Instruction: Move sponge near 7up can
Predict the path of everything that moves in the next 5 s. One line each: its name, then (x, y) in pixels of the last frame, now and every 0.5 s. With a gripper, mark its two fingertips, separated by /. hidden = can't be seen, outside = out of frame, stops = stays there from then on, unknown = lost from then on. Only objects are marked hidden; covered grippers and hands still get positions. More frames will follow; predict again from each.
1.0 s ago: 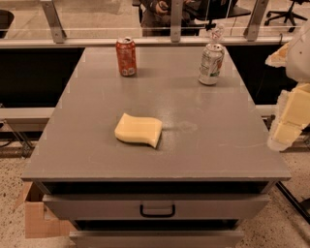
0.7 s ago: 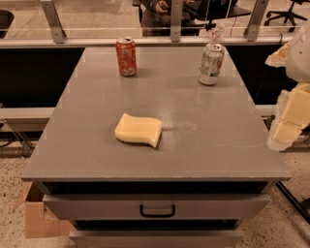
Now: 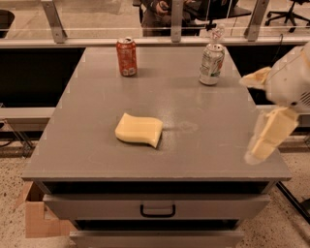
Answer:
robot gripper: (240, 81)/(249, 160) (217, 88)/(221, 162) (207, 85)/(207, 160) (202, 91)/(195, 164) (197, 96)/(184, 168) (185, 101)/(165, 167) (172, 102)/(151, 164) (168, 106)/(148, 163) (164, 111)/(147, 159) (157, 118)/(146, 147) (157, 120)/(146, 143)

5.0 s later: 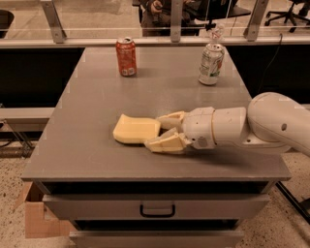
yellow sponge: (137, 130) (138, 130) (139, 129) (139, 129) (139, 129) (139, 129) (139, 129) (139, 129) (139, 129) (132, 116) (125, 99)
robot gripper: (157, 120)/(146, 143) (158, 120)/(147, 144) (159, 120)/(148, 144) (160, 120)/(148, 144) (160, 120)/(148, 144) (160, 120)/(148, 144) (160, 120)/(148, 144) (160, 120)/(148, 144) (160, 120)/(148, 144) (154, 104)/(143, 132) (150, 85)/(137, 118)

